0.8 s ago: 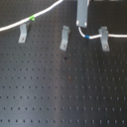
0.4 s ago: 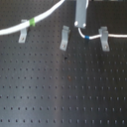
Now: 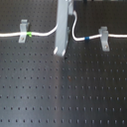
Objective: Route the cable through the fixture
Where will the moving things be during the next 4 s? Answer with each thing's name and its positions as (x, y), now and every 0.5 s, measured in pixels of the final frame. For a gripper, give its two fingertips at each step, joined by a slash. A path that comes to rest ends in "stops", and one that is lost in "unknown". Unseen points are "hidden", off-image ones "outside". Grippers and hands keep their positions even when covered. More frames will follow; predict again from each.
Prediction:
white cable: (71, 13) (64, 21) (64, 24) (63, 20) (60, 19) (58, 19) (60, 27) (61, 29) (62, 30)
robot gripper: (71, 14)/(71, 11) (64, 23)/(64, 20) (61, 25)/(61, 22) (59, 21)/(59, 18) (57, 20)/(58, 18) (55, 20)/(56, 17) (57, 29)/(58, 26) (58, 30)/(59, 27) (59, 30)/(60, 27)

